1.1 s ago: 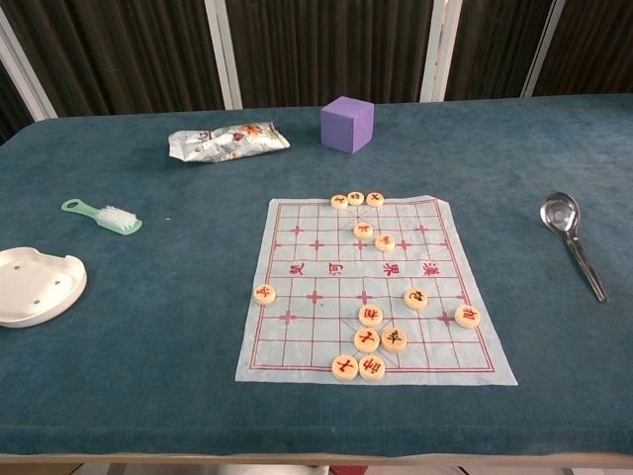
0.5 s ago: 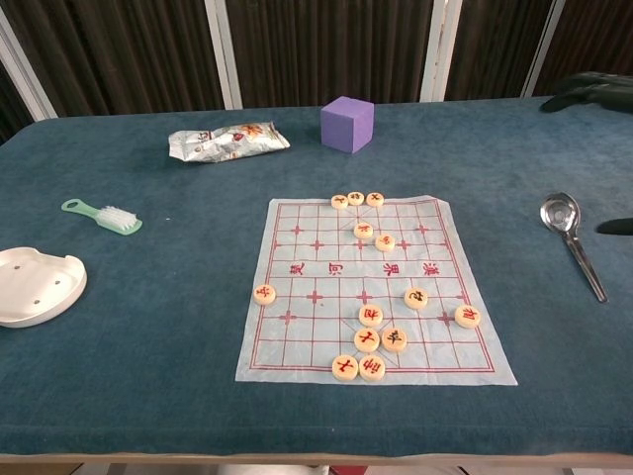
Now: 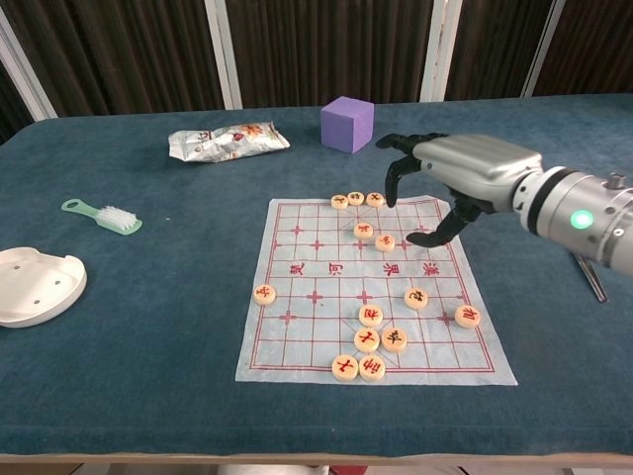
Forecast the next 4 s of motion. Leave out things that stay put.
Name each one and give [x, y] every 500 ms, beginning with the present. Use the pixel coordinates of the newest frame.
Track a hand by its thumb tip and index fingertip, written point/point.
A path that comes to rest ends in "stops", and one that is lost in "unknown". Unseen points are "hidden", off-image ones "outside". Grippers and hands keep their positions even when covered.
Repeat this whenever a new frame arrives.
round wooden xiangqi piece with red character: [385, 242] [385, 242] [385, 242] [384, 242] [391, 228] [403, 211] stops
right robot hand: [407, 237]/[391, 205] [405, 243]/[392, 215] [395, 248]/[385, 227] [385, 250]/[379, 234] [393, 237]/[387, 220] [404, 219]/[400, 203] [401, 223]/[392, 201] [412, 212]/[392, 164] [433, 193]/[407, 121]

